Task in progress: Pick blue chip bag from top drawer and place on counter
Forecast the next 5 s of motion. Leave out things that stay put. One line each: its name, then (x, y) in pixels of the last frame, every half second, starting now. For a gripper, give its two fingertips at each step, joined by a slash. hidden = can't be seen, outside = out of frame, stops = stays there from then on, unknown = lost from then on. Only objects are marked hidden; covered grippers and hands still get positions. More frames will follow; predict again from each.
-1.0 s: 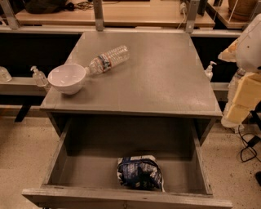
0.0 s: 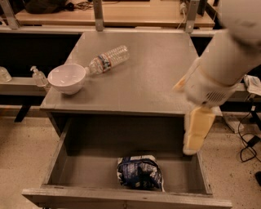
robot gripper: (173, 89)/(189, 153) (153, 112)/(173, 173) (148, 116)/(167, 174) (140, 125)/(153, 173) (137, 142)/(143, 164) (137, 144)/(145, 168) (137, 142)/(146, 170) (136, 141)/(146, 172) (135, 144)/(146, 174) (134, 148)/(144, 179) (135, 152)/(142, 178)

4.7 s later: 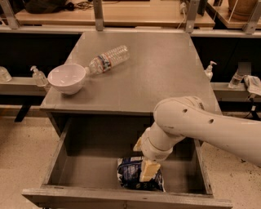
blue chip bag: (140, 174) (141, 173) (141, 172) (143, 168) (151, 155) (157, 139) (163, 116) (154, 82) (148, 77) (147, 84) (147, 91)
robot gripper: (134, 150)/(144, 181) (135, 154)/(142, 177) (136, 157)/(140, 173) (138, 156)/(141, 166) (145, 143)/(148, 153) (152, 125)/(155, 136) (158, 100)/(163, 111) (149, 66)/(153, 78) (143, 62)/(146, 73) (142, 72)/(146, 82) (139, 75)/(154, 104)

